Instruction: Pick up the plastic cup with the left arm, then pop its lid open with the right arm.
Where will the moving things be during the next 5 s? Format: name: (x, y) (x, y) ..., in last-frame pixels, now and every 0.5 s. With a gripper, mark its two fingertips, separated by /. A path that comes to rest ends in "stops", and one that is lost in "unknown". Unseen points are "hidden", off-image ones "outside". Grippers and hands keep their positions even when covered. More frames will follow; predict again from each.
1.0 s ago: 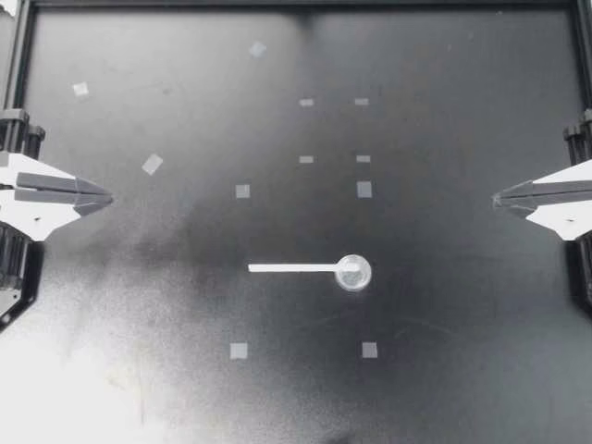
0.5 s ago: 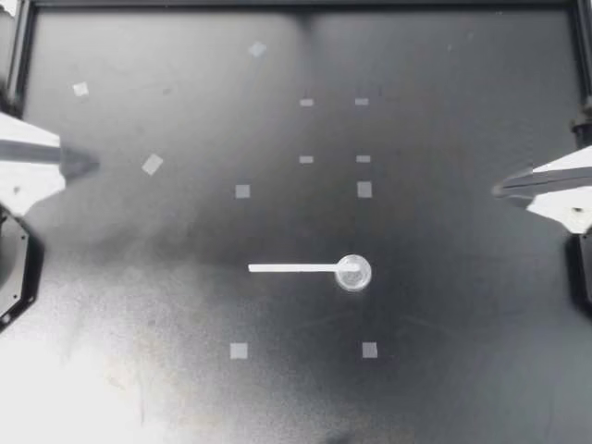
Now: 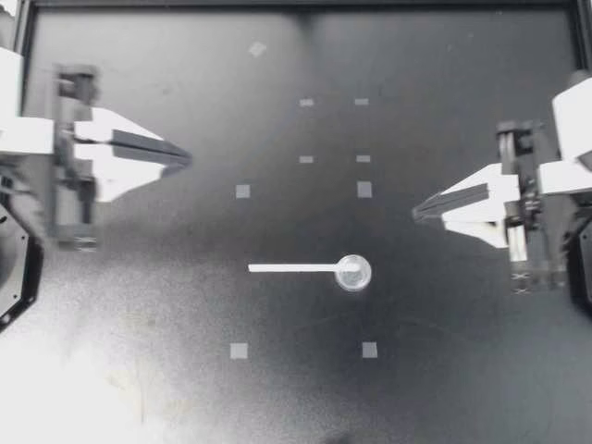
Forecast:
clear plastic cup: (352, 273) (352, 273) (352, 273) (352, 273) (352, 273) (351, 272) (349, 272) (346, 272) (343, 256) (337, 231) (332, 225)
clear plastic lid: (353, 273) (353, 273) (353, 273) (353, 273) (353, 273) (354, 272) (355, 272) (356, 272) (352, 255) (342, 231) (335, 224)
robot's left gripper: (171, 153)/(171, 154) (244, 163)/(248, 217) (285, 224)/(288, 270) (305, 243)/(308, 287) (324, 246)/(326, 290) (336, 249)/(338, 291) (345, 245)/(347, 287) (344, 253)/(346, 282) (349, 247)/(349, 265) (313, 205)/(314, 227) (320, 209)/(321, 230)
robot's right gripper: (425, 205)/(425, 205) (386, 231)/(386, 231) (375, 250)/(375, 250) (368, 258)/(368, 258) (370, 263)/(370, 263) (368, 266)/(368, 266) (369, 269)/(369, 269) (369, 269)/(369, 269) (380, 254)/(382, 247) (439, 230)/(424, 217) (381, 228)/(362, 221)

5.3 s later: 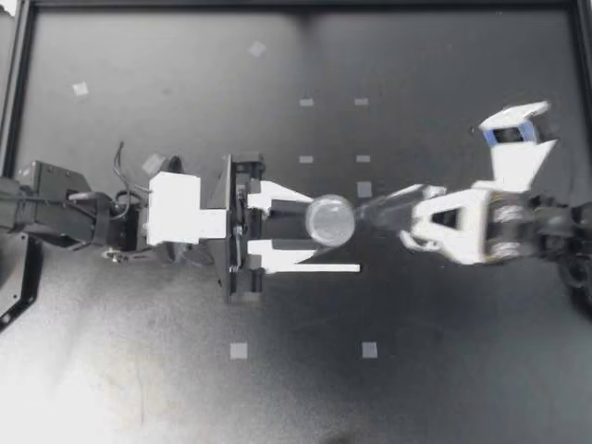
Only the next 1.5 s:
clear plastic lid: (331, 220) (294, 249) (304, 244) (304, 244)
robot's right gripper: (402, 215)/(367, 208) (487, 194)/(434, 180) (481, 193)/(430, 179) (476, 194)/(428, 181)

